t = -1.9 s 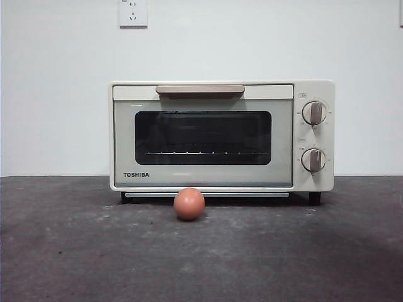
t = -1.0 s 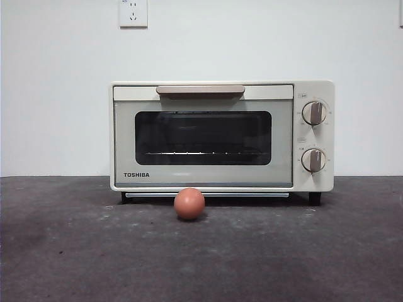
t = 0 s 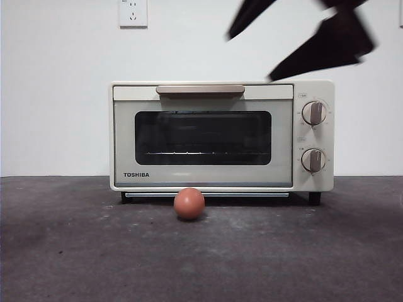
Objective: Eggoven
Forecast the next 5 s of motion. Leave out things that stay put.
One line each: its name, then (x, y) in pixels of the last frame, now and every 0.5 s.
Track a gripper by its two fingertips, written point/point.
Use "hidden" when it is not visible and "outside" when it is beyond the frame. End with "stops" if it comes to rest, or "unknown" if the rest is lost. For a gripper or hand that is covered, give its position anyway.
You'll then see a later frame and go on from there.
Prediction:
brown egg: (189, 204) (189, 204) (189, 204) (189, 204) (192, 204) (197, 136) (271, 25) hidden hidden hidden hidden
left gripper: outside outside outside outside outside (33, 25)/(38, 18) (102, 32)/(106, 26) (161, 55)/(163, 50) (184, 85)/(186, 81) (190, 87)/(192, 83) (203, 88)/(206, 85)
right gripper: (229, 37)/(269, 79) (169, 147)/(215, 156) (165, 189)/(210, 194) (166, 200)/(207, 206) (171, 210)/(205, 213) (172, 145)/(211, 148) (243, 30)/(280, 38) outside outside outside outside

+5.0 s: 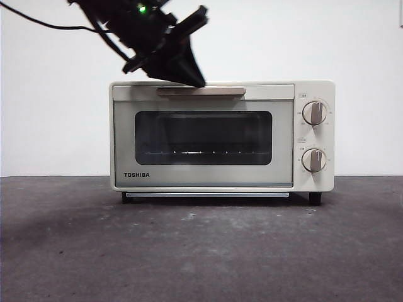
brown egg: hidden hidden hidden (254, 59) (236, 125) (247, 144) (251, 147) stops
oven door with window and handle: (203, 137) (202, 170) (201, 198) stops
left gripper: (203, 87)/(205, 84) (221, 113)/(225, 108) (225, 84)/(230, 80) outside outside outside outside outside outside outside (70, 176)/(73, 171)
right gripper: outside outside outside (228, 67)/(262, 75) (215, 132)/(247, 136) (227, 152)/(256, 153) (231, 156)/(261, 156) (231, 152)/(267, 152) (245, 87)/(282, 92) (254, 45)/(292, 53) outside

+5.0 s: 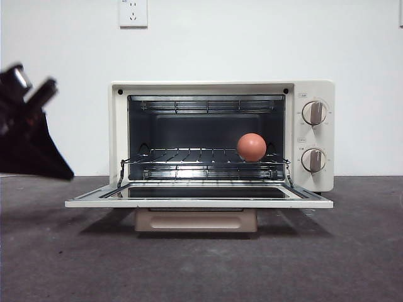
brown egg: (252, 147) (252, 147) (252, 137) (246, 141) stops
oven door with window and handle: (201, 198) (201, 197) (203, 159) (204, 136) stops
left gripper: (71, 180)/(74, 175) (89, 221)/(93, 216) (111, 180)/(113, 176) (125, 123)/(127, 119) (129, 88)/(131, 84) (94, 41)/(97, 35) outside outside outside outside outside
right gripper: outside outside outside outside outside outside (338, 24)/(347, 29) (346, 27)/(352, 31) stops

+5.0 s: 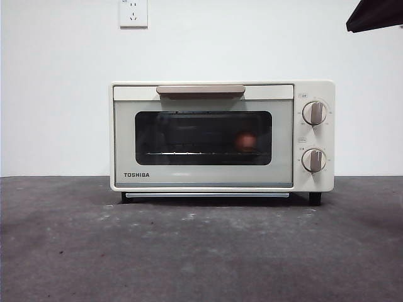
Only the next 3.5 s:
right gripper: (346, 28)/(353, 31) (346, 28)/(353, 31) (346, 28)/(353, 31) (346, 28)/(353, 31) (369, 16)/(375, 21) outside outside outside

